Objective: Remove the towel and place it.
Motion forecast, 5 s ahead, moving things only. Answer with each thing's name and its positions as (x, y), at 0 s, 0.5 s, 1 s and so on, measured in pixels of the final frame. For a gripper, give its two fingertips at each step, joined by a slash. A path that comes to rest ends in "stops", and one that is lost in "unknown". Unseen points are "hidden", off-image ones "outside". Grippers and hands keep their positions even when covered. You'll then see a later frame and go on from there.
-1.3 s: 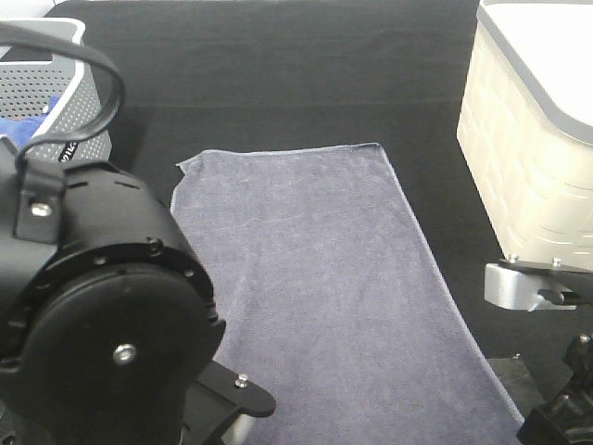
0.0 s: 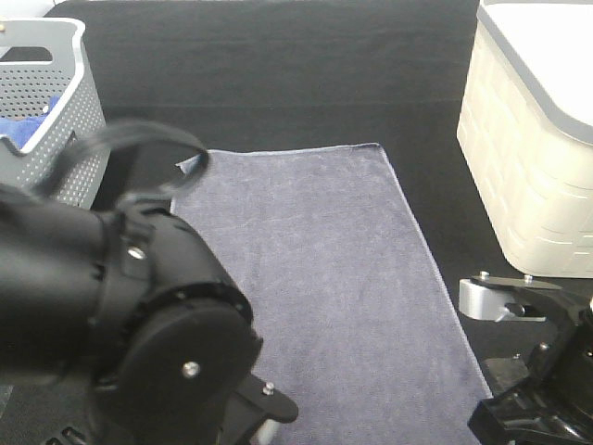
left gripper: outside outside outside outside outside (155, 264)/(233, 328) (146, 153)/(223, 187) (123, 96)/(194, 103) (155, 130)/(218, 132) (170, 125)/(228, 127) (170, 125)/(228, 127)
right gripper: outside outside outside outside outside (445, 301)/(528, 282) (399, 179)/(471, 166) (350, 118)/(406, 109) (350, 134)/(395, 127) (359, 144)/(399, 141) (363, 151)/(390, 149)

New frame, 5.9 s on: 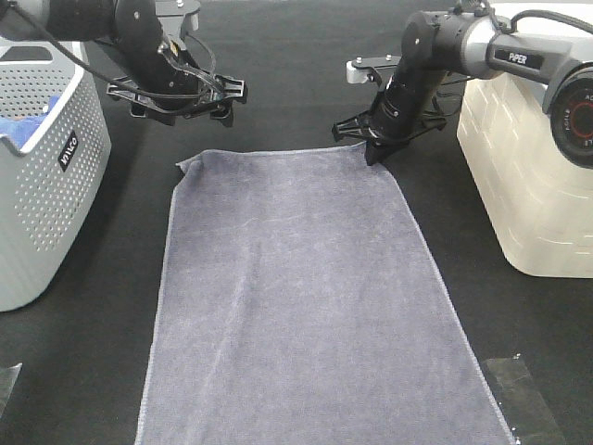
grey-purple towel: (312, 311) (313, 309) (314, 307) (314, 307) (314, 307) (314, 307) (314, 307) (314, 306) (310, 298) (306, 282) (304, 283)
left gripper: (170, 125)/(228, 127) (169, 127)/(227, 129) (169, 130)/(226, 131) (149, 140)/(209, 132) (131, 164)/(191, 154) (154, 170)/(202, 161) (176, 183)/(196, 177) (186, 171)/(191, 170) (189, 120)/(194, 119) (193, 83)/(198, 81) (198, 91)/(203, 88)
right gripper: (370, 164)/(374, 163) (375, 153)/(379, 152) (380, 142)/(385, 141) (380, 143)/(384, 142) (379, 145)/(384, 144) (379, 145)/(384, 144) (379, 145)/(384, 144) (379, 144)/(384, 143) (383, 135)/(387, 133) (387, 108)/(391, 106) (382, 109)/(387, 108)

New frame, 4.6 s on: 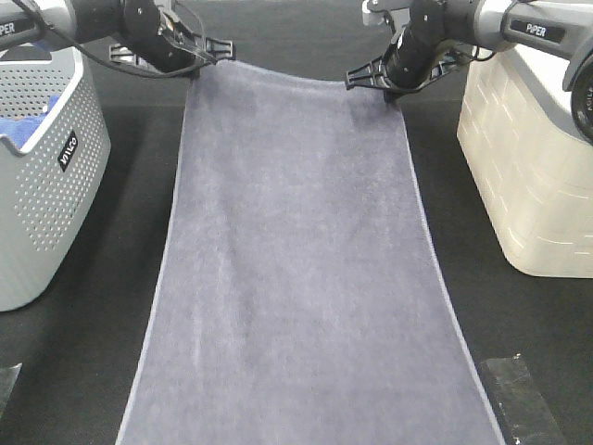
grey-purple towel: (305, 279) (304, 284) (304, 289) (303, 293) stops
left gripper: (194, 76)/(198, 73) (199, 95)/(204, 92) (204, 113)/(209, 111) (209, 130)/(215, 127) (209, 126)/(223, 118) outside outside outside outside outside outside
right gripper: (387, 102)/(392, 100) (381, 111)/(386, 110) (375, 119)/(381, 119) (369, 126)/(375, 127) (360, 115)/(372, 118) outside outside outside outside outside outside

